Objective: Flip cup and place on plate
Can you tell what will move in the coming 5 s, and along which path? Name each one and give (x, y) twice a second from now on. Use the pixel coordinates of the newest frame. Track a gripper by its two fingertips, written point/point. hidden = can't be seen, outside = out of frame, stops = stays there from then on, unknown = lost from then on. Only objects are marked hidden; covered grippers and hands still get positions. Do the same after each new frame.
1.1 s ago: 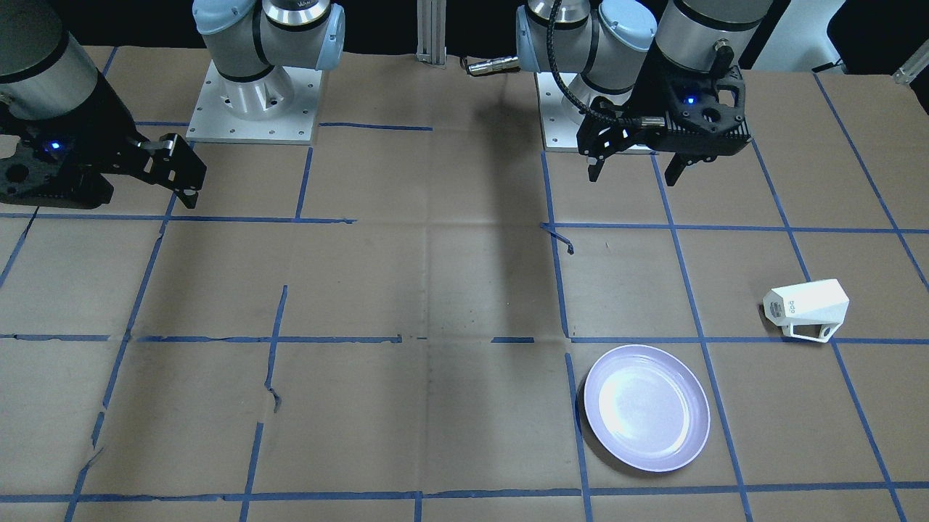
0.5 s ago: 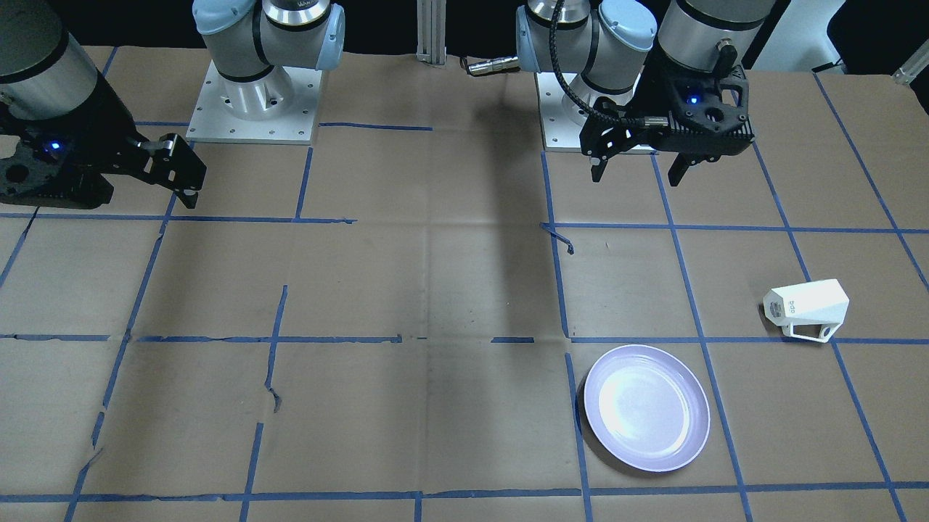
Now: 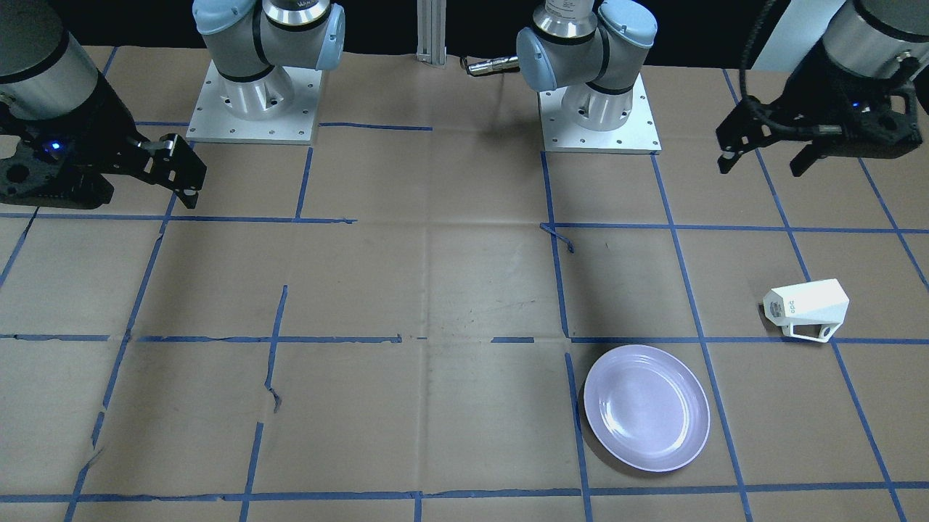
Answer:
white faceted cup with handle: (806, 307) (806, 307) (806, 307) (806, 307) (806, 307) (807, 300) (808, 293) (788, 301) (718, 344) (671, 378) (662, 384)
robot's left gripper: (792, 172)/(725, 170) (908, 193)/(851, 189) (920, 245)/(879, 239) (892, 289)/(868, 277) (841, 298)/(831, 284) (815, 291)/(813, 285) (827, 279)/(827, 277) (789, 268)/(786, 265) (697, 317)/(691, 316) (660, 352)/(654, 350) (646, 358)/(641, 356)

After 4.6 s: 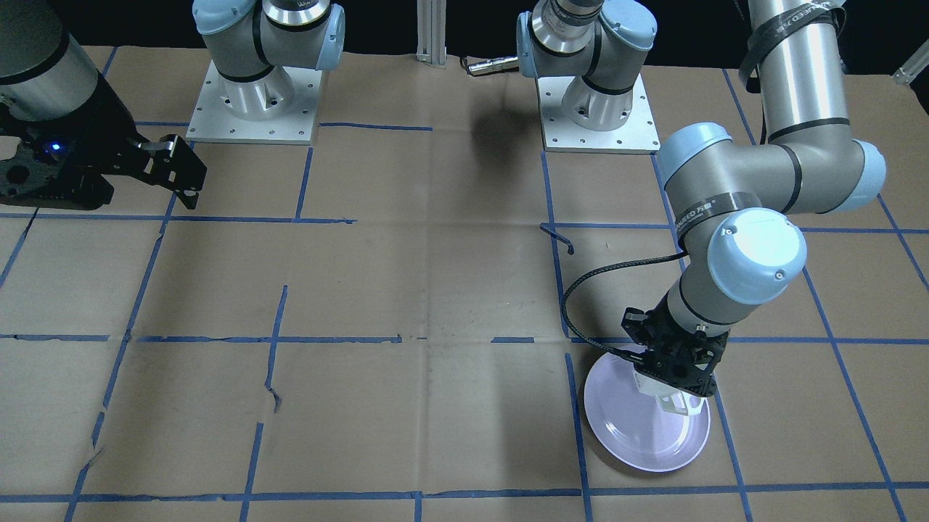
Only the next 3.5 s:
robot's left gripper: (656, 353)/(651, 351) (645, 360)/(640, 357) (640, 367)/(635, 365) (650, 374)/(621, 360) (668, 364)/(606, 343) (639, 300)/(567, 287) (651, 228)/(577, 217) (684, 201)/(615, 199)

